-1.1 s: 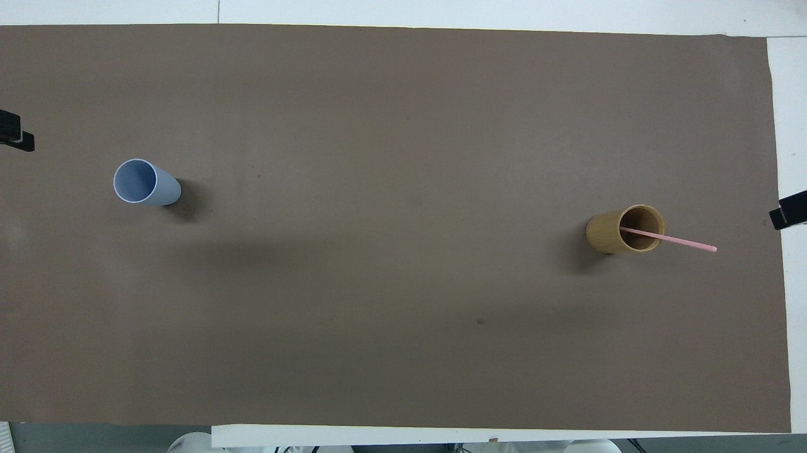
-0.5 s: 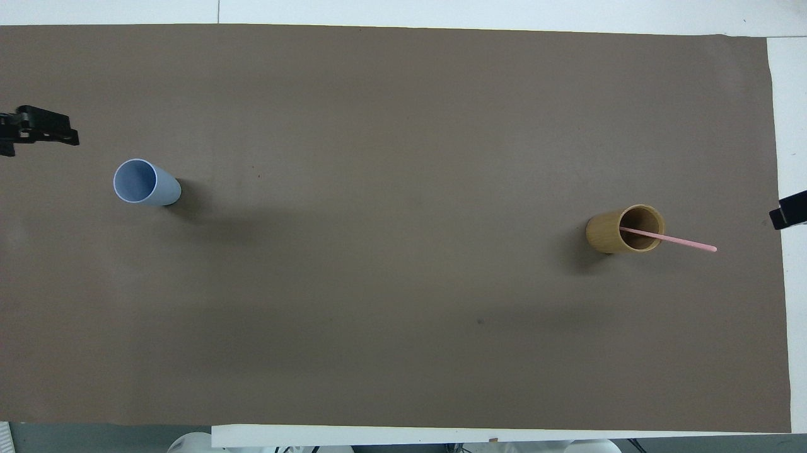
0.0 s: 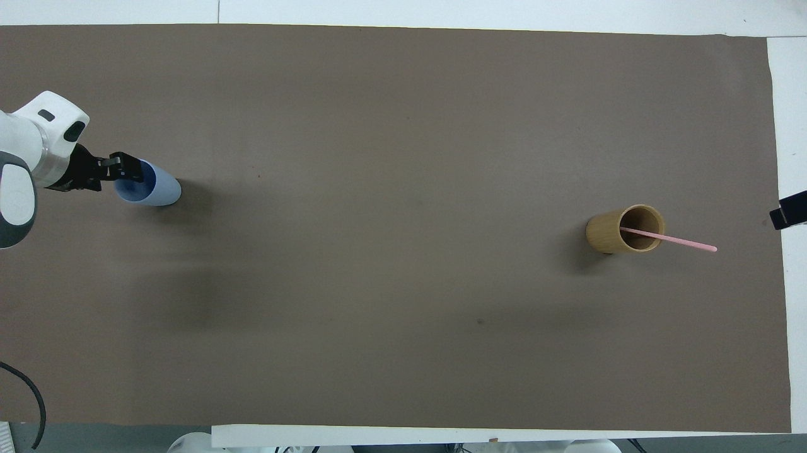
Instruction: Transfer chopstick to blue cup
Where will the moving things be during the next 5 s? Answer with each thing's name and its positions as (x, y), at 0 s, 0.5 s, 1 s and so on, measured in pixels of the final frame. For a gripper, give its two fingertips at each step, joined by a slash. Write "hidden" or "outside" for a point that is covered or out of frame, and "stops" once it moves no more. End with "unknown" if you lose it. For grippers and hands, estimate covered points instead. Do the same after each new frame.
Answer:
blue cup: (146, 184) (161, 179) (324, 200) (345, 203) stops
pink chopstick: (664, 238) (664, 238) (664, 238) (664, 238) (664, 238) (664, 238) (664, 238) (664, 238) (686, 238) (652, 236) (506, 232)
robot's left gripper: (135, 174)/(92, 183) (136, 181)/(133, 181) (300, 202)/(298, 203) (332, 197)/(309, 203) (213, 154)/(157, 175) (62, 157)/outside (68, 157)/(4, 169) (68, 153)/(1, 164) (43, 157)/outside stops
robot's right gripper: outside/(780, 219) outside/(780, 219) outside/(780, 220) (776, 180)/(718, 211) (694, 197)/(659, 230) (674, 218)/(652, 244) (673, 227)/(659, 244) (674, 234)/(664, 245) (680, 239)/(677, 242) (776, 251)/(773, 255) (517, 239)/(511, 242)

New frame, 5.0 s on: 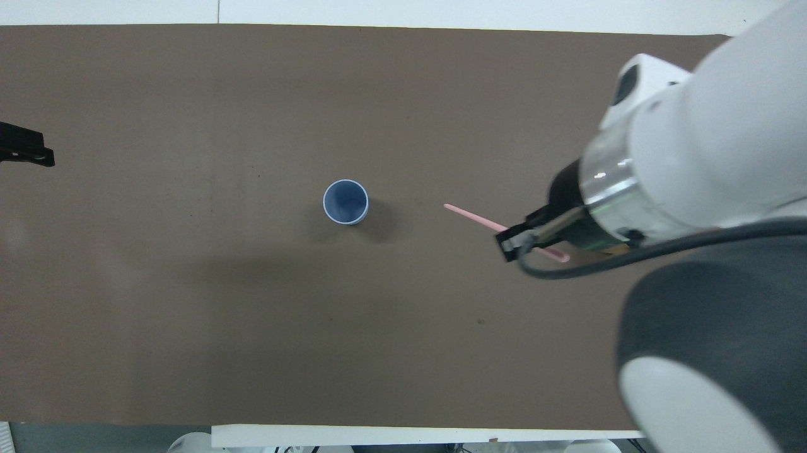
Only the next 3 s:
pink chopstick: (506, 232) (367, 221) (369, 234) (367, 229) hidden (345, 226) (345, 226)
robot's right gripper: (517, 239)/(511, 242) (378, 231)/(373, 232) (377, 241)/(373, 242) (377, 235)/(372, 236) (409, 197)/(362, 206) (676, 157)/(603, 161) outside/(776, 177)

